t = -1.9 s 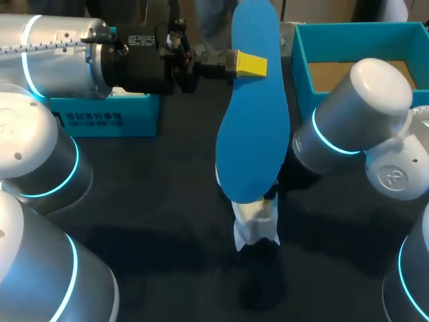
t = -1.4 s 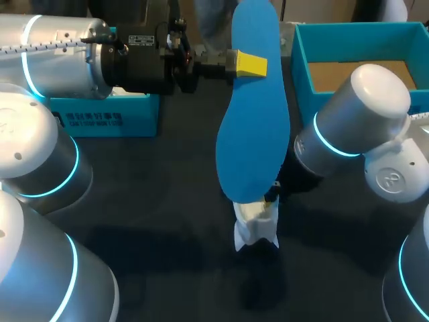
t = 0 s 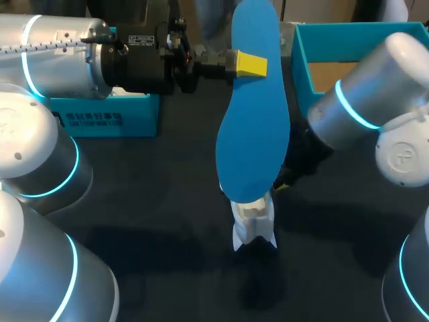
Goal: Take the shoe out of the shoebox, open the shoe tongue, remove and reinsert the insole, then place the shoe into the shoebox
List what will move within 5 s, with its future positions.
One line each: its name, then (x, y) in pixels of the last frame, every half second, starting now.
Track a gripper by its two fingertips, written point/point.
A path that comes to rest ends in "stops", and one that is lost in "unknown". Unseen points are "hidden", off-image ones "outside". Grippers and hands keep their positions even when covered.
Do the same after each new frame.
black and blue insole: (255, 107) (255, 107) (255, 107) (255, 107) (252, 105) (248, 102) (244, 98) (242, 91) (239, 83) (237, 76) (234, 99)
robot's left gripper: (267, 70)/(267, 69) (267, 70)/(267, 69) (267, 70)/(267, 69) (267, 70)/(267, 69) (267, 70)/(267, 69) (267, 70)/(267, 69) (255, 76)/(255, 76) (242, 89)/(242, 90) (240, 83)/(239, 85) (242, 82)/(242, 84) (244, 103)/(243, 106)
robot's right gripper: (242, 180)/(272, 187) (255, 156)/(275, 169) (268, 156)/(279, 171) (271, 141)/(280, 164) (291, 118)/(295, 147) (299, 106)/(299, 136) stops

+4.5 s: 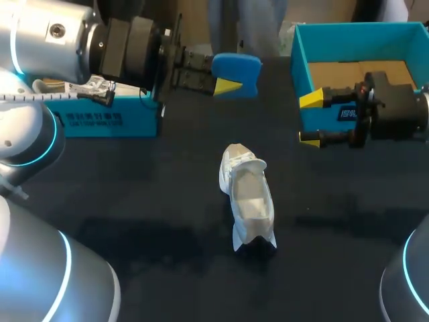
black and blue insole: (237, 76) (234, 99) (232, 116) (230, 124) (231, 132) (236, 135) (250, 137) (262, 137) (265, 134) (269, 136) (272, 141)
robot's left gripper: (242, 82)/(242, 84) (244, 103)/(243, 106) (240, 130)/(240, 131) (241, 136)/(242, 138) (241, 143)/(241, 145) (245, 147)/(245, 148) (261, 149)/(261, 150) (275, 149)/(275, 150) (275, 149)/(275, 151) (258, 135)/(255, 158) (237, 131)/(229, 158)
robot's right gripper: (300, 107)/(300, 137) (300, 107)/(300, 137) (300, 107)/(300, 137) (300, 107)/(300, 137) (298, 108)/(299, 138) (278, 108)/(279, 134) (265, 116)/(265, 131) (262, 118)/(263, 127) (264, 122)/(264, 123) (270, 124)/(270, 126) (272, 129)/(272, 131)

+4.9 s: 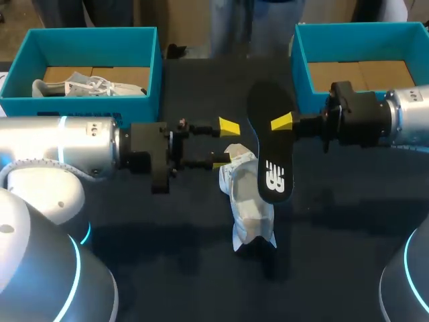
black and blue insole: (272, 140) (273, 144) (271, 145) (270, 147) (269, 151) (269, 152) (268, 152) (266, 152) (266, 150) (267, 149) (269, 147)
robot's left gripper: (239, 132)/(232, 158) (233, 131)/(226, 157) (246, 118)/(226, 147) (254, 112)/(225, 140) (259, 113)/(225, 141) (267, 108)/(226, 132) (272, 110)/(228, 130) (286, 112)/(240, 127) (287, 111)/(241, 123) (291, 107)/(245, 118) (293, 100)/(248, 116)
robot's right gripper: (272, 129)/(272, 130) (272, 132)/(272, 133) (271, 135)/(271, 136) (270, 137)/(270, 138) (268, 139)/(268, 140) (268, 141)/(268, 142) (267, 141)/(267, 143) (265, 141)/(265, 142) (265, 139)/(265, 140) (264, 137)/(264, 139) (267, 134)/(267, 135)

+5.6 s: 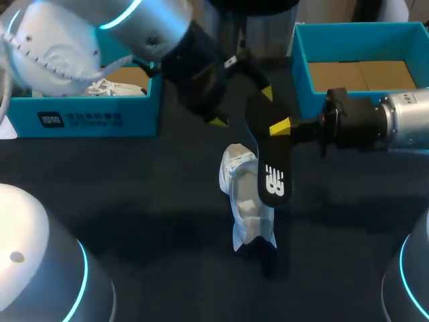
black and blue insole: (271, 146) (272, 148) (274, 149) (275, 144) (268, 143) (263, 145) (261, 147) (260, 149) (258, 153) (251, 164) (245, 172)
robot's left gripper: (268, 98)/(229, 122) (250, 89)/(220, 120) (240, 88)/(219, 121) (237, 97)/(222, 130) (244, 103)/(234, 136) (255, 112)/(252, 130) (267, 116)/(264, 127) (268, 123)/(267, 125) (268, 127)/(267, 129) (263, 141)/(263, 143) (256, 153)/(255, 156)
robot's right gripper: (270, 134)/(270, 136) (273, 135)/(273, 136) (274, 137)/(274, 138) (276, 131)/(276, 132) (268, 130)/(268, 131) (263, 132)/(263, 133) (259, 133)/(259, 135) (259, 134)/(259, 136) (264, 133)/(263, 150) (289, 135)/(290, 161) (298, 142)/(302, 151)

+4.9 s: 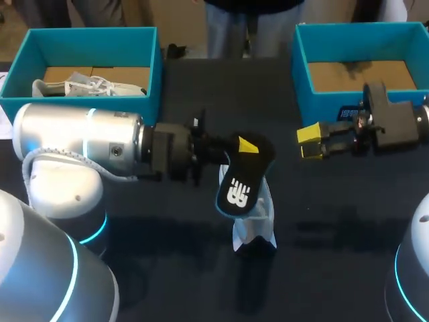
black and blue insole: (246, 172) (242, 170) (239, 168) (231, 166) (226, 164) (225, 162) (225, 166) (224, 170) (223, 173) (225, 175) (231, 180)
robot's left gripper: (258, 153)/(257, 155) (253, 152)/(253, 155) (253, 152)/(253, 155) (243, 153)/(243, 155) (240, 159)/(240, 162) (239, 161)/(239, 164) (239, 166)/(239, 168) (237, 172)/(237, 175) (235, 175)/(235, 178) (234, 176)/(234, 179) (240, 181)/(240, 184)
robot's right gripper: (298, 140)/(302, 153) (299, 141)/(302, 150) (301, 151)/(305, 149) (304, 175)/(309, 153) (303, 174)/(309, 152) (303, 183)/(304, 152) (305, 197)/(298, 158) (301, 208)/(294, 170) (288, 211)/(282, 175) (281, 212)/(277, 177) (280, 212)/(276, 177)

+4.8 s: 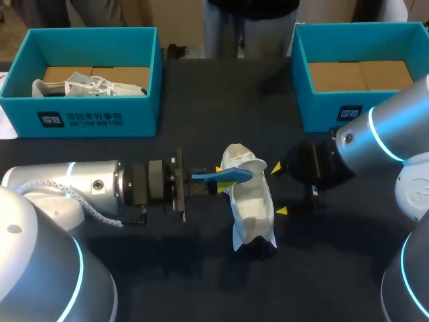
black and blue insole: (225, 176) (237, 185) (245, 189) (251, 193) (254, 198) (256, 204) (255, 201) (255, 200) (255, 202) stops
robot's left gripper: (236, 179)/(236, 181) (246, 188)/(247, 190) (254, 191)/(255, 193) (258, 198)/(259, 200) (259, 201)/(260, 203) (261, 200)/(261, 202) (257, 197)/(257, 200) (256, 196)/(256, 198) (258, 187)/(258, 200) (258, 190)/(257, 204) (252, 201)/(252, 205)

